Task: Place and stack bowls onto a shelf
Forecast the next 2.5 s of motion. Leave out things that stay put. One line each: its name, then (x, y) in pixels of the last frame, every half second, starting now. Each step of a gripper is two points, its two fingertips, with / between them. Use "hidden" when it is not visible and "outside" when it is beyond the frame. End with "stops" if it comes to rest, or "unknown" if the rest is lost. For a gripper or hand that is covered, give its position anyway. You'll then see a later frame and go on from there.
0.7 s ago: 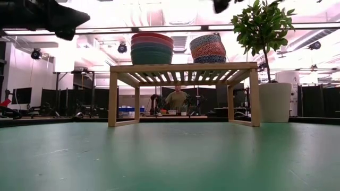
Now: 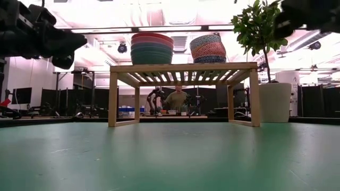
robot's left gripper: (84, 40)/(82, 39) (91, 48)/(91, 46) (92, 56)/(92, 55) (93, 61)/(93, 59) stops
robot's right gripper: (279, 4)/(279, 4) (288, 37)/(288, 37) (282, 52)/(282, 52) stops

